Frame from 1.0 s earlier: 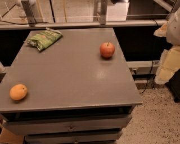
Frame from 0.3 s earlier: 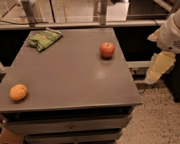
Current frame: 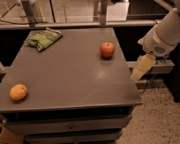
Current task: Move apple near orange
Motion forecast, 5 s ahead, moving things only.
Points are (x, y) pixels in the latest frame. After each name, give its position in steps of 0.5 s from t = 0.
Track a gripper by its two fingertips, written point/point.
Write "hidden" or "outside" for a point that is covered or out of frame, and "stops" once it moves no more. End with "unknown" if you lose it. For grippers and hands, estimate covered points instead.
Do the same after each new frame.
red apple: (107, 50) (107, 50) (107, 50) (107, 50) (107, 50) (106, 50) (105, 51) (103, 51) (102, 50) (101, 51) (94, 54)
robot gripper: (133, 78)/(139, 42) (124, 71)/(133, 42) (117, 63)/(128, 40) (110, 60)/(121, 39) (103, 59)/(114, 40) (99, 58)/(109, 41) (99, 57)/(105, 45) (98, 57)/(103, 47) (98, 56)/(102, 45) (97, 57)/(101, 46) (90, 60)/(95, 47)

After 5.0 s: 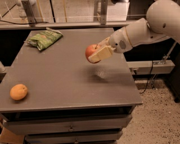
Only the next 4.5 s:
red apple: (94, 54) (72, 61) (49, 71) (38, 80) (31, 86) stops
orange: (19, 92) (19, 92) (19, 92) (18, 92) (15, 92) (16, 88) (16, 85) (17, 83) stops
robot gripper: (90, 60)/(95, 47) (68, 69)/(72, 54) (45, 82)/(49, 64) (34, 91)/(38, 72) (27, 97)/(32, 77) (26, 98)/(31, 79) (26, 99)/(32, 77) (26, 101)/(32, 75) (26, 102)/(33, 73) (28, 105)/(37, 68)

